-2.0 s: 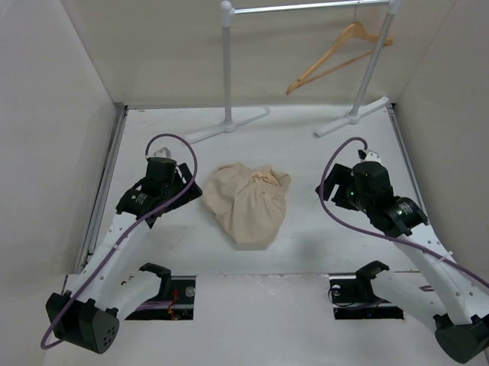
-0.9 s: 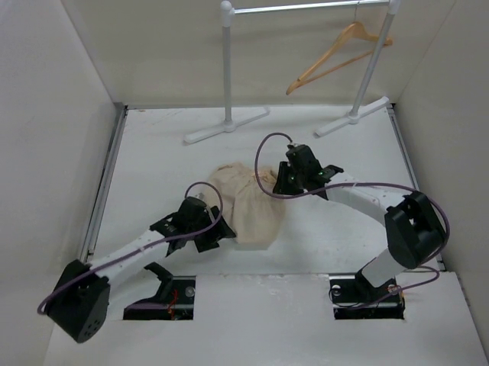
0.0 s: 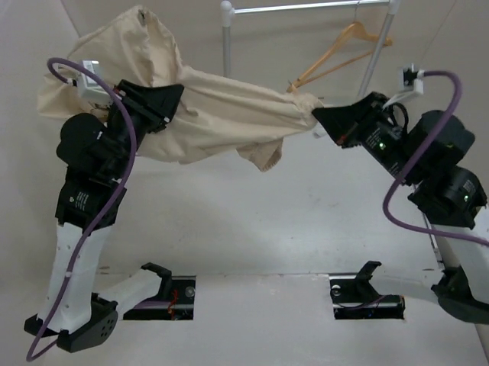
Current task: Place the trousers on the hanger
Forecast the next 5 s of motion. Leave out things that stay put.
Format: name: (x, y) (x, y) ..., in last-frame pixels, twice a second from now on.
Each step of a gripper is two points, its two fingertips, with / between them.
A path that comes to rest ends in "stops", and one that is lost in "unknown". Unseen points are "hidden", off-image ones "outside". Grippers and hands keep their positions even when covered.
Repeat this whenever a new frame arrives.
beige trousers: (174, 103) (224, 197) (225, 198) (246, 201) (251, 202) (248, 202) (248, 202) (240, 205) (235, 209) stops
robot's left gripper: (178, 87)/(183, 84) (175, 193)/(191, 182) (190, 208)/(210, 201) (175, 180)/(178, 178) (146, 216)/(158, 203) (206, 183)/(228, 179) (194, 180)/(196, 179) (108, 241)/(110, 239) (124, 212)/(135, 199) (160, 191)/(167, 179) (160, 192)/(162, 187)
robot's right gripper: (314, 106)/(314, 106) (335, 184)/(335, 184) (337, 180)/(337, 180) (371, 182)/(371, 182) (372, 198)/(372, 199) (343, 200)/(344, 201) (342, 205)/(343, 206) (350, 209)/(351, 210) (351, 206)/(354, 209) (349, 193)/(365, 208) (346, 196)/(362, 208)

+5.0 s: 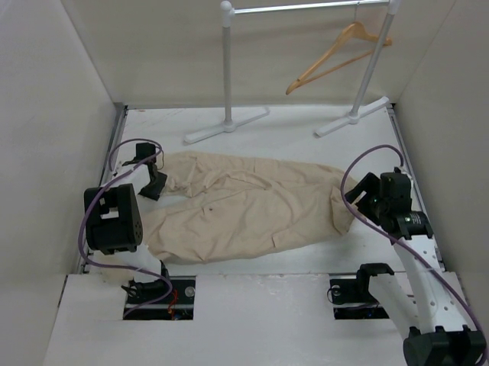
beige trousers: (235, 209) (235, 209) (234, 207) (234, 207) (234, 207) (238, 207) (253, 198) stops
robot's left gripper: (159, 196)/(163, 187) (156, 164)/(156, 162) (132, 138)/(131, 136) (125, 159)/(124, 157) (125, 161)/(125, 159) (127, 160)/(127, 158) (130, 156)/(130, 154) (120, 152)/(125, 142) (137, 181)/(143, 170) (137, 200)/(137, 198) (140, 195)/(144, 185)
robot's right gripper: (346, 195)/(363, 209) (349, 201)/(356, 206) (348, 192)/(361, 202) (361, 158)/(374, 173) (357, 177)/(366, 188) (362, 173)/(362, 173) (396, 143)/(396, 143) (393, 135)/(398, 148) (344, 143)/(345, 144) (324, 177)/(333, 187) (315, 186)/(327, 196)

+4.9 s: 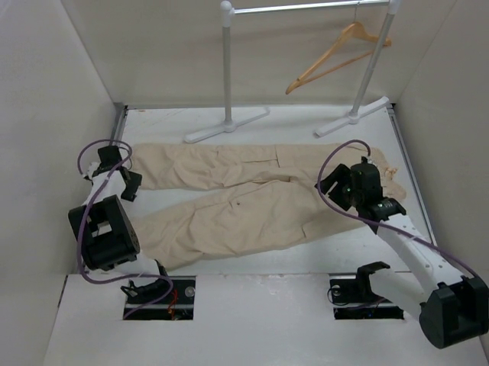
beige trousers: (254, 198) (254, 198) (248, 200) (248, 200) (248, 200) (246, 191) stops
robot's left gripper: (135, 195)/(138, 185) (144, 188)/(145, 186) (127, 194)/(128, 189) (133, 202)/(137, 192) (143, 243)/(146, 236) (130, 209)/(133, 202) (114, 203)/(116, 195) (122, 235)/(122, 230) (110, 229)/(111, 218) (126, 245)/(127, 234) (123, 233)/(123, 230)
robot's right gripper: (316, 185)/(329, 195) (315, 196)/(324, 202) (316, 199)/(327, 206) (314, 199)/(315, 200) (300, 207)/(305, 208) (307, 200)/(312, 203) (307, 199)/(314, 202) (310, 207)/(312, 207) (312, 203)/(323, 209) (313, 204)/(325, 211) (336, 201)/(342, 206)

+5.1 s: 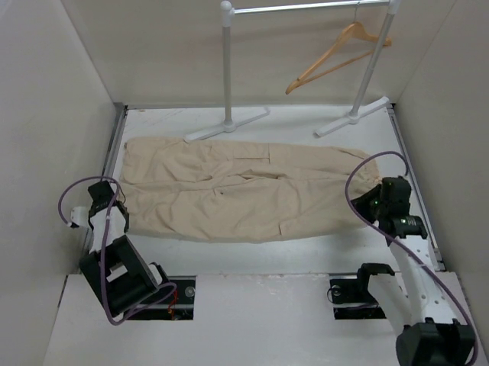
beige trousers: (245, 190) (245, 190) (245, 190) (245, 190) (244, 190) (241, 177) (245, 171) (250, 166) stops
robot's left gripper: (122, 227)/(122, 225) (120, 219)/(120, 217) (119, 218)/(120, 216) (120, 219)/(120, 217) (110, 219)/(110, 217) (92, 191)/(93, 189) (107, 151)/(108, 150) (117, 135)/(119, 134) (116, 135)/(124, 126) (154, 151)/(162, 142) (136, 172)/(143, 163)
robot's right gripper: (351, 202)/(353, 204) (370, 206)/(375, 218) (365, 205)/(371, 220) (368, 215)/(373, 226) (370, 215)/(370, 215) (372, 192)/(372, 192) (367, 158)/(367, 158) (358, 148)/(358, 148) (359, 135)/(367, 148) (355, 168)/(360, 176) (352, 179)/(353, 181)

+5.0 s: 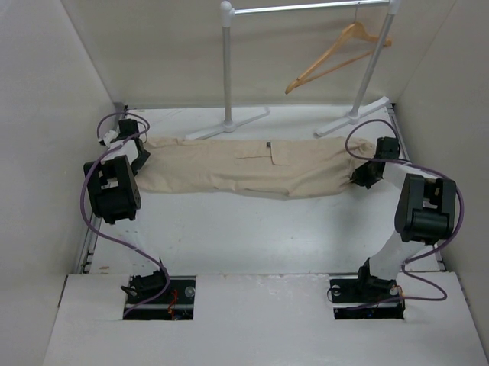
beige trousers: (249, 167) (247, 172) (246, 177) (244, 177) (245, 178) (250, 181) (257, 190) (257, 190) (257, 190) (262, 191) (278, 189)
robot's left gripper: (136, 173)/(143, 164) (115, 189)/(122, 179) (137, 160)/(147, 151) (191, 155)/(201, 148) (185, 159)/(194, 152) (154, 181)/(161, 173) (147, 193)/(156, 183) (170, 170)/(180, 161) (179, 176)/(189, 167) (144, 184)/(151, 174) (153, 201)/(162, 191)
robot's right gripper: (353, 180)/(354, 181) (357, 191)/(357, 191) (358, 191)/(358, 191) (360, 154)/(369, 168) (369, 171)/(376, 187) (384, 186)/(384, 186) (394, 186)/(398, 202) (396, 189)/(401, 210) (387, 196)/(388, 206) (408, 178)/(408, 179) (396, 141)/(396, 141)

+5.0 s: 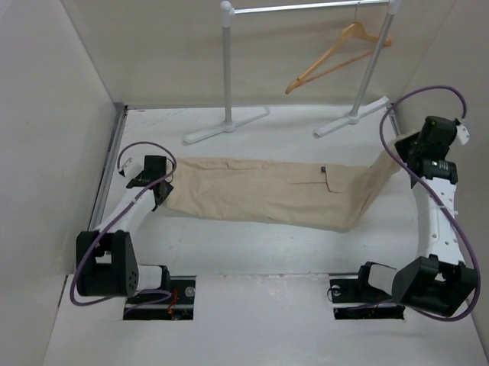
beige trousers: (280, 190) (264, 181) (232, 190) (231, 191) (231, 191) (234, 190) (235, 188) (220, 178) (201, 193) stops
robot's left gripper: (154, 202)/(162, 192) (140, 170)/(148, 157) (110, 166)/(116, 152) (162, 189)/(170, 179) (176, 201)/(185, 193) (186, 197)/(188, 194) (191, 174)/(192, 173) (149, 137)/(151, 135) (117, 213)/(121, 205) (174, 179)/(184, 171) (228, 177)/(238, 172)
robot's right gripper: (401, 143)/(401, 143) (304, 108)/(304, 109) (178, 162)/(188, 164) (242, 158)/(245, 159) (271, 188)/(278, 190) (271, 184)/(283, 188) (279, 181)/(292, 186) (276, 183)/(292, 189) (272, 187)/(290, 194) (264, 198)/(272, 200) (267, 207)/(267, 207)

